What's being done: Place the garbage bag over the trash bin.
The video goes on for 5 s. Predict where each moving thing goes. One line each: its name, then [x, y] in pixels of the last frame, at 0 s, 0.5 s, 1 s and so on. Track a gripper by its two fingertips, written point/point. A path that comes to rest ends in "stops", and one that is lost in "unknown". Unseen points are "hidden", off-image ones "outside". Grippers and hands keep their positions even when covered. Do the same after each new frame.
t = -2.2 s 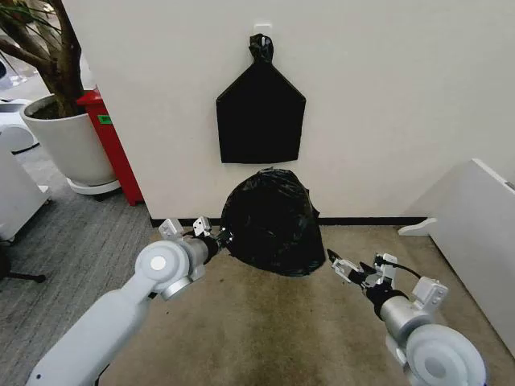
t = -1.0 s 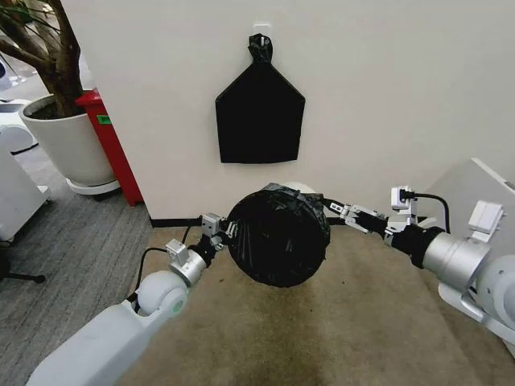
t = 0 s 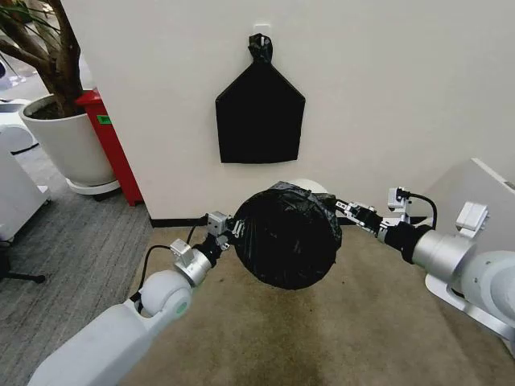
black garbage bag: [288, 234] [290, 235] [290, 234] [290, 233] [291, 233] [293, 234] [293, 236] [291, 237] [286, 238] [290, 244] [288, 246]
white trash bin: [290, 231] [291, 232] [291, 232] [290, 231] [292, 231] [294, 232] [295, 233] [293, 234] [288, 235] [292, 242] [290, 245]
robot's left gripper: [250, 206]/[250, 206] [252, 207]/[252, 207] [251, 208]/[251, 208] [251, 207]/[251, 207] [254, 206]/[254, 206] [255, 204]/[255, 204] [255, 204]/[255, 204] [247, 209]/[247, 209] [246, 209]/[246, 209] [250, 213]/[250, 213] [251, 219]/[252, 219]
robot's right gripper: [336, 204]/[331, 200] [333, 200]/[333, 200] [344, 192]/[344, 192] [333, 197]/[321, 192] [343, 204]/[317, 195] [350, 210]/[324, 200] [363, 211]/[338, 202] [362, 199]/[339, 190] [344, 209]/[321, 200] [361, 206]/[337, 197] [360, 206]/[337, 197]

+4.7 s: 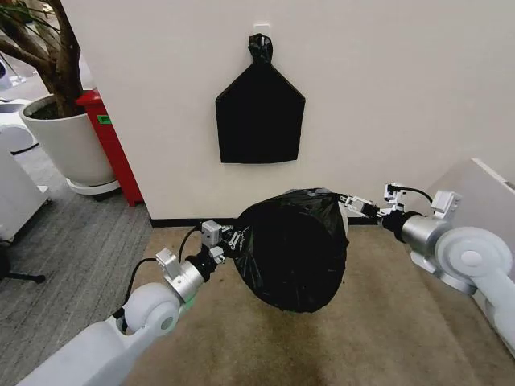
black garbage bag: [291, 247] [286, 245] [276, 236] [270, 231] [267, 228] [276, 231] [277, 230] [274, 237] [280, 244] [287, 243] [292, 236]
white trash bin: [294, 244] [287, 244] [280, 235] [275, 231] [274, 229] [281, 231] [279, 230] [275, 238] [280, 245] [287, 244] [292, 238]
robot's left gripper: [252, 217]/[252, 217] [244, 220]/[245, 220] [243, 229]/[243, 229] [229, 228]/[229, 228] [240, 253]/[240, 253] [246, 250]/[246, 250] [245, 248]/[245, 248] [231, 234]/[231, 234] [245, 242]/[245, 242] [251, 232]/[251, 232] [255, 226]/[255, 226]
robot's right gripper: [362, 202]/[339, 193] [359, 206]/[338, 195] [349, 217]/[333, 200] [341, 228]/[320, 216] [339, 251]/[316, 237] [351, 271]/[329, 256] [358, 268]/[336, 251] [359, 232]/[331, 221] [281, 219]/[259, 222] [286, 231]/[282, 231] [272, 248]/[272, 248]

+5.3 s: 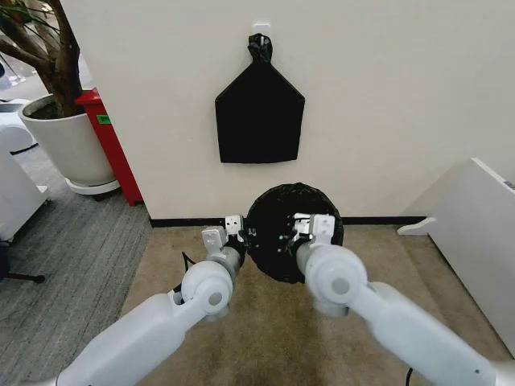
robot's right gripper: [284, 234]/[284, 234] [277, 228]/[277, 228] [285, 233]/[285, 233] [288, 224]/[288, 224] [295, 224]/[295, 224] [287, 231]/[286, 231] [282, 227]/[282, 227] [290, 223]/[290, 223] [281, 222]/[281, 222] [284, 221]/[284, 221] [278, 217]/[278, 217]

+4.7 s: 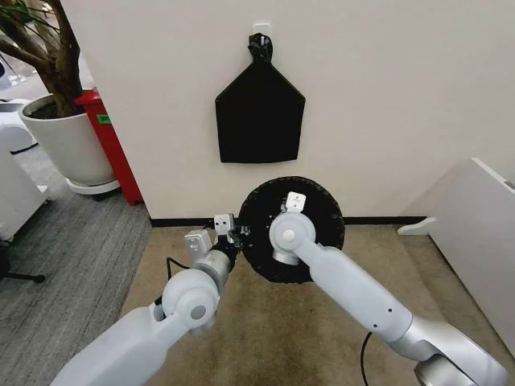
black garbage bag: [291, 229] [291, 233] [289, 230] [287, 227] [287, 225] [289, 224] [289, 223] [289, 225] [285, 226] [279, 225] [273, 215]
white trash bin: [291, 230] [291, 234] [289, 231] [287, 229] [287, 227] [289, 225] [289, 225] [289, 226] [285, 227] [279, 227] [275, 218]
robot's left gripper: [249, 220]/[249, 220] [248, 223]/[248, 223] [247, 222]/[247, 222] [247, 221]/[247, 221] [245, 218]/[245, 218] [248, 218]/[248, 218] [246, 215]/[247, 215] [249, 218]/[249, 218] [243, 228]/[244, 228] [246, 231]/[246, 231] [242, 235]/[242, 235]
robot's right gripper: [277, 221]/[277, 221] [278, 217]/[278, 217] [271, 211]/[271, 211] [268, 218]/[268, 218] [273, 232]/[273, 232] [273, 225]/[273, 225] [292, 228]/[292, 228] [291, 226]/[291, 226] [261, 222]/[261, 221] [286, 206]/[286, 206] [334, 245]/[323, 238]

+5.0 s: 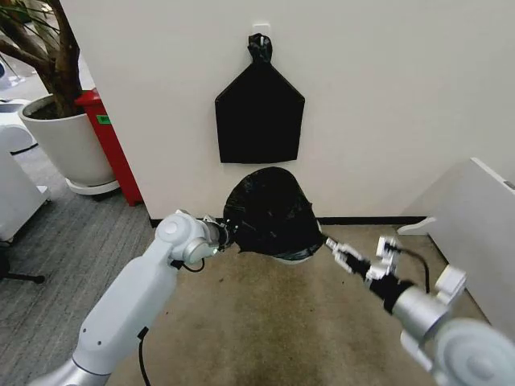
black garbage bag: [273, 215] [280, 215] [286, 215] [282, 217] [284, 234] [291, 248] [299, 261] [289, 258] [278, 255] [270, 255] [275, 265]
white trash bin: [275, 218] [282, 217] [289, 216] [283, 219] [287, 234] [294, 247] [302, 258] [291, 256] [279, 254] [271, 255] [275, 266]
robot's left gripper: [242, 235]/[242, 235] [245, 234]/[245, 234] [252, 232]/[252, 232] [247, 223]/[247, 223] [251, 219]/[251, 219] [262, 225]/[262, 225] [270, 224]/[270, 224] [265, 225]/[265, 225] [250, 224]/[250, 224] [237, 251]/[237, 251] [238, 268]/[238, 268]
robot's right gripper: [334, 245]/[323, 238] [334, 272]/[314, 259] [336, 277]/[316, 263] [358, 284]/[336, 271] [408, 236]/[396, 215] [353, 221]/[333, 213] [353, 222]/[333, 215] [356, 223]/[337, 214] [364, 215]/[348, 199] [380, 245]/[365, 224] [368, 245]/[353, 225]

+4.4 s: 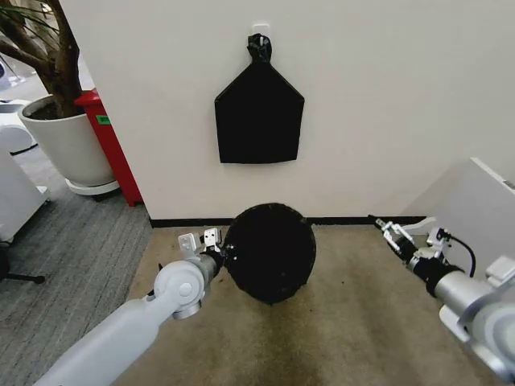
black garbage bag: [270, 253] [274, 263] [279, 274] [283, 285] stops
white trash bin: [270, 253] [274, 264] [278, 274] [282, 285] stops
robot's left gripper: [235, 245]/[235, 245] [239, 268]/[239, 268] [248, 274]/[248, 274] [247, 278]/[248, 278] [237, 277]/[251, 272] [225, 231]/[251, 224] [172, 216]/[203, 225] [96, 264]/[138, 269] [111, 265]/[155, 270] [112, 265]/[155, 270] unknown
robot's right gripper: [386, 240]/[372, 218] [368, 246]/[353, 226] [366, 247]/[349, 228] [363, 248]/[347, 229] [365, 247]/[348, 228] [365, 245]/[347, 226] [373, 262]/[346, 251] [406, 270]/[366, 267] [417, 308]/[375, 304] [417, 307]/[376, 303] unknown

